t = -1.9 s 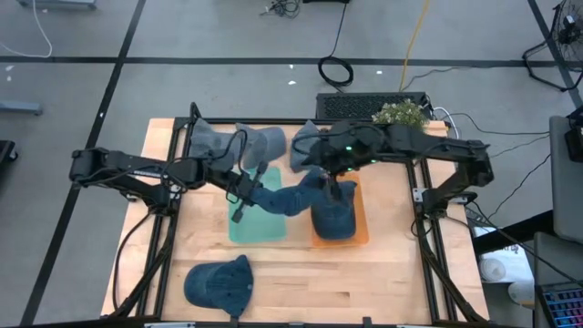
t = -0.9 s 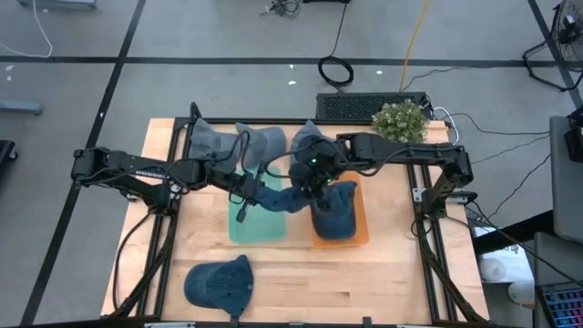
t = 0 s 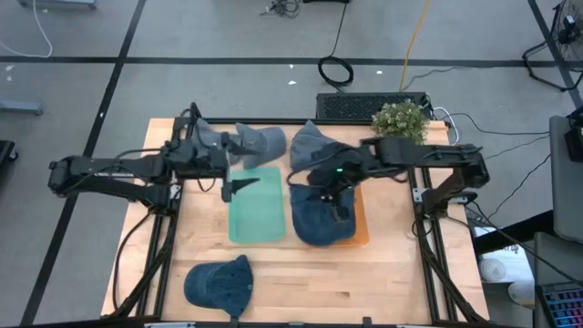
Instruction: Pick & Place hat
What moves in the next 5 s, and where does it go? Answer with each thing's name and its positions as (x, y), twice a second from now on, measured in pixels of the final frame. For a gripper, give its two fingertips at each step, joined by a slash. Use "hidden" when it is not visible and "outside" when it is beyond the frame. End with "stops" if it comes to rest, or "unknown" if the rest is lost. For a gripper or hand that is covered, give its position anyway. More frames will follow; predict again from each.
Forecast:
dark blue cap: (317, 213) (333, 201) (337, 205) (340, 208) (339, 209) (339, 211) (339, 211) (339, 211) (337, 212) stops
robot's left gripper: (258, 152)/(259, 178) (227, 128)/(236, 155) stops
robot's right gripper: (307, 198)/(307, 198) (337, 202)/(337, 201) (343, 203)/(343, 202) (343, 208)/(343, 208) (342, 213)/(342, 212) (343, 215)/(343, 214) (343, 215)/(343, 214) (343, 215)/(343, 214) (339, 219)/(339, 219) (337, 220)/(337, 220) (329, 204)/(327, 195)

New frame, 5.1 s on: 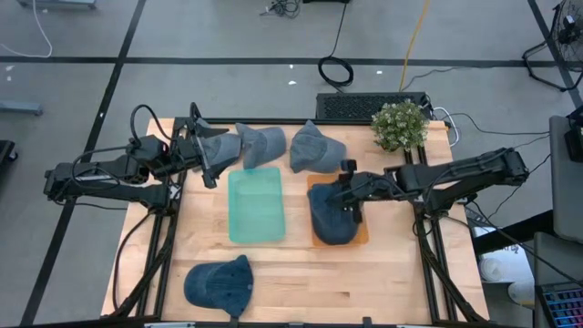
robot's right gripper: (328, 198)/(327, 187) (324, 178)/(326, 162) (330, 207)/(329, 202) (336, 200)/(336, 200) (334, 200)/(334, 200) (326, 195)/(326, 195) (340, 213)/(340, 213) (349, 206)/(349, 206) (348, 207)/(348, 207) (347, 202)/(347, 202) (345, 215)/(345, 215)

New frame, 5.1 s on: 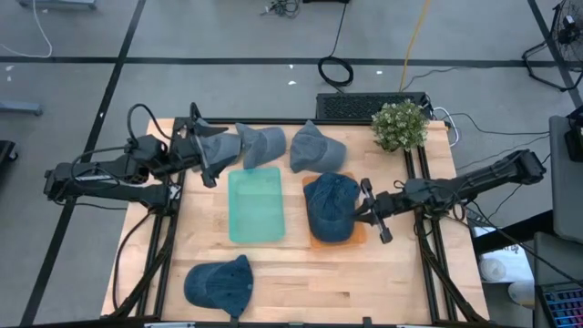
dark blue cap: (220, 285) (220, 285) (220, 285) (220, 285) (220, 285) (225, 286) (230, 287) stops
robot's left gripper: (228, 127)/(238, 154) (237, 145)/(234, 168) (249, 165)/(246, 185) (229, 222)/(241, 236) (204, 261)/(215, 281) (213, 267)/(212, 291) (224, 262)/(224, 287) (227, 270)/(231, 292) (237, 265)/(237, 291) (229, 271)/(227, 297) (232, 264)/(230, 290)

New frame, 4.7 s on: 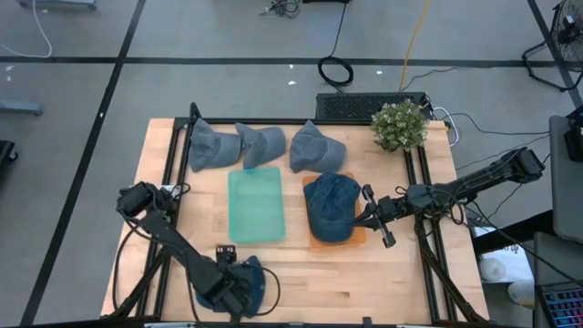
dark blue cap: (231, 287) (229, 287) (221, 283) (213, 281) (211, 282) (211, 282) (211, 282) (211, 282) (210, 277) (213, 272) (216, 268)
robot's left gripper: (230, 264)/(228, 289) (239, 273)/(237, 299) (223, 266)/(220, 290) (212, 269)/(212, 294) (209, 268)/(209, 294) (204, 266)/(205, 293) (204, 268)/(205, 294) (209, 264)/(208, 290) (207, 263)/(206, 288) (209, 269)/(209, 280) (213, 270)/(213, 271)

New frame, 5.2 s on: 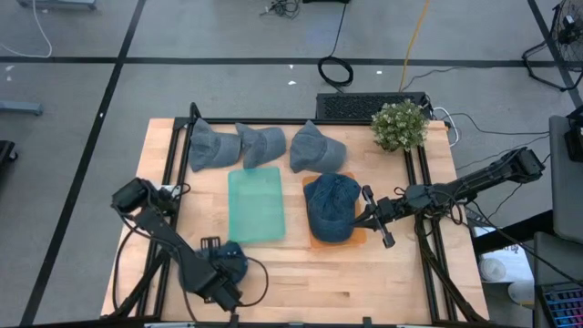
dark blue cap: (217, 266) (234, 245) (250, 222) (266, 194) (273, 186) (271, 180) (271, 181) (273, 182) (275, 183) (276, 184) (286, 209)
mint green tray: (256, 205) (266, 197) stops
robot's left gripper: (213, 265)/(213, 265) (238, 239)/(238, 240) (250, 220)/(250, 221) (269, 197)/(269, 198) (274, 190)/(274, 191) (271, 186)/(271, 186) (272, 185)/(271, 185) (275, 186)/(275, 186) (275, 186)/(275, 186) (275, 184)/(276, 187) (270, 185)/(276, 207)
robot's right gripper: (349, 225)/(349, 225) (349, 225)/(349, 225) (344, 222)/(344, 222) (318, 220)/(316, 212) (304, 207)/(302, 196) (304, 209)/(302, 199) (299, 203)/(298, 191) (298, 201)/(297, 190) (300, 203)/(298, 197) (298, 201)/(298, 201) (302, 202)/(302, 201)

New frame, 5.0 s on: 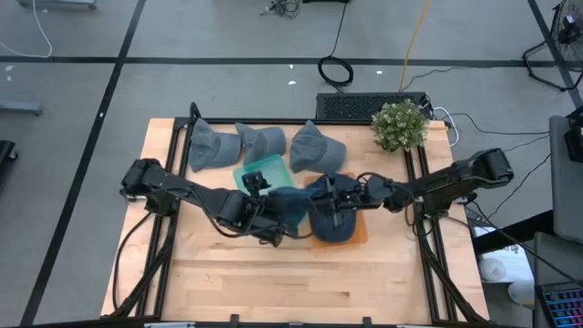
dark blue cap: (286, 209) (327, 200) (360, 267) (334, 216) stops
robot's left gripper: (270, 185)/(276, 207) (266, 186)/(273, 214) (265, 181)/(273, 209) (266, 181)/(275, 209) (273, 183)/(282, 211) (287, 185)/(300, 214) (300, 184)/(314, 213) (309, 191)/(315, 225) (304, 170)/(306, 202) (264, 166)/(265, 193) (258, 167)/(258, 195)
robot's right gripper: (302, 202)/(302, 201) (320, 191)/(320, 190) (362, 239)/(361, 238) (349, 218)/(348, 217) (343, 211)/(343, 210) (346, 219)/(345, 218) (349, 229)/(348, 228) (346, 231)/(345, 230) (345, 231)/(345, 230) (338, 226)/(337, 225) (332, 209)/(331, 208)

